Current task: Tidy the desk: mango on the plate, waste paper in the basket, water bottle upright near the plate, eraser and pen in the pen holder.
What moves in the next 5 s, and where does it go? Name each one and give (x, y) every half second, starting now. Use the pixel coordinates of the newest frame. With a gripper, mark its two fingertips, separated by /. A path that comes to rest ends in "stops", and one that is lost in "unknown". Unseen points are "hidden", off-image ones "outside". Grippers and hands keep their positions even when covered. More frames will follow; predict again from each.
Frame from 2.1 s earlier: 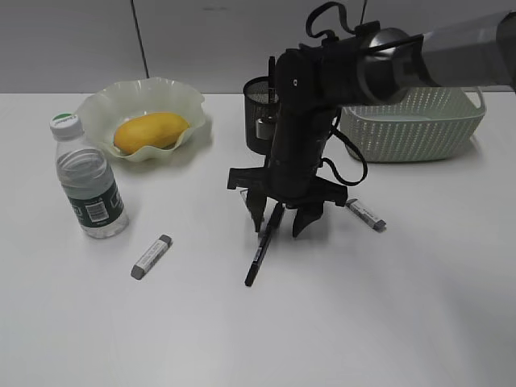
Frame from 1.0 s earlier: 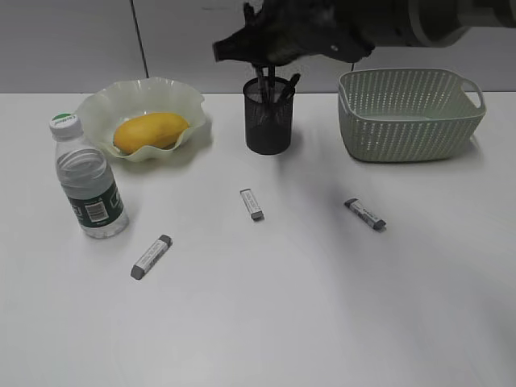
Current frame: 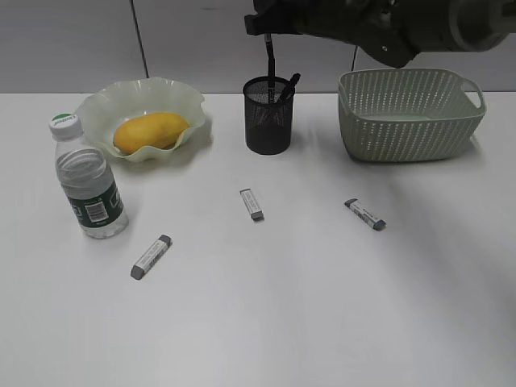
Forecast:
black marker pen: (268, 44) (274, 86) (276, 100) stops
grey and white eraser: (151, 257) (151, 257) (151, 257) (151, 257) (151, 257) (151, 257) (151, 257) (151, 257) (144, 251) (134, 242) (134, 242)
clear water bottle with green label: (89, 179) (89, 179) (89, 179) (89, 179) (89, 179) (89, 179) (89, 179) (89, 179) (85, 177) (77, 173) (73, 170)
robot's left gripper: outside outside outside outside outside outside (93, 231)/(124, 244) (162, 220)/(190, 232) (148, 238)/(174, 252) (136, 215)/(164, 225) (132, 223)/(160, 232)
robot's right gripper: (261, 2)/(266, 0) (250, 30)/(276, 22) (325, 23)/(363, 9) outside outside stops

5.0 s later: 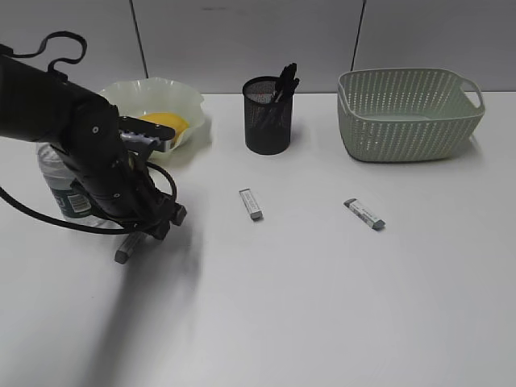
grey and white eraser: (134, 242) (168, 172) (202, 103) (230, 47) hidden hidden hidden hidden hidden hidden hidden
robot's left gripper: (132, 223)/(160, 232) (140, 231)/(154, 235) (188, 130)/(198, 131) (239, 12)/(249, 13) (264, 12)/(272, 13) (264, 24)/(282, 26) outside/(253, 0) outside/(2, 84) outside stops
robot's right gripper: outside outside outside outside outside outside outside outside outside (411, 130)/(456, 112) (365, 182)/(398, 167)

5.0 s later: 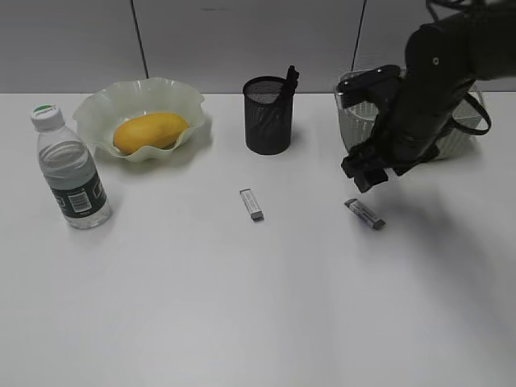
grey and white eraser: (365, 214) (365, 214) (365, 210) (349, 170) (313, 94) (279, 23) (268, 97) hidden hidden hidden hidden
robot's right gripper: (364, 185)/(397, 171) (354, 223)/(382, 209) (364, 221)/(372, 216) (355, 151)/(364, 147) (312, 13)/(323, 11) (277, 32)/(287, 30) (260, 53)/(284, 48) (307, 23)/(342, 11) outside outside outside

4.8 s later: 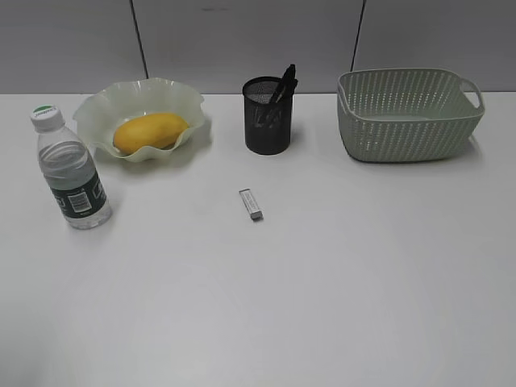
grey and white eraser: (252, 205) (252, 205) (252, 205) (252, 205) (249, 204) hidden hidden hidden (267, 73) hidden hidden
robot's left gripper: outside (115, 161)/(143, 162) (233, 168)/(263, 161) (229, 213)/(258, 203) (234, 208)/(257, 204) (232, 194)/(242, 193) (247, 11)/(257, 11) (271, 39)/(280, 39) (260, 53)/(275, 53) (219, 15)/(248, 17) outside

